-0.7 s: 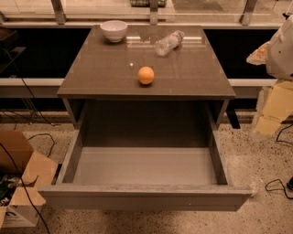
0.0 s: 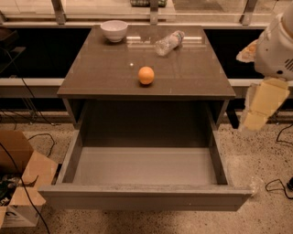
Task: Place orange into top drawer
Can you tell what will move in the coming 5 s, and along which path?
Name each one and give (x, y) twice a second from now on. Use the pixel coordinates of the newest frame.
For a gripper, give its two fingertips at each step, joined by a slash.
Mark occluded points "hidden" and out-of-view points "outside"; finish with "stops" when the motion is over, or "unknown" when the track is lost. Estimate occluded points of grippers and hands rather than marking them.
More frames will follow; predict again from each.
orange: (146, 75) (146, 75) (146, 75) (146, 75) (146, 75) (146, 75) (146, 75) (146, 75) (146, 76) (148, 77) (151, 79)
robot gripper with yellow fingers: (245, 131)/(238, 58) (219, 119)/(216, 55) (202, 111)/(204, 54) (189, 103)/(195, 54) (176, 96)/(187, 53) (163, 88)/(171, 52) (154, 86)/(161, 56) (149, 89)/(154, 61) (139, 87)/(145, 66) (135, 84)/(140, 70) (140, 82)/(143, 73)

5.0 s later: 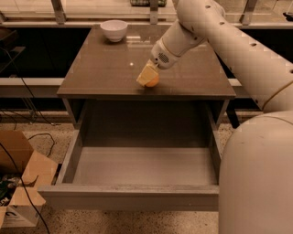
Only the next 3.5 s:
orange: (151, 79) (159, 87) (168, 112) (172, 141) (167, 157) (164, 159) stops
robot gripper with yellow fingers: (140, 82)/(143, 73) (148, 89)/(152, 79) (156, 115)/(159, 103) (159, 143)/(163, 130) (156, 159)/(159, 148) (153, 159)/(158, 149) stops

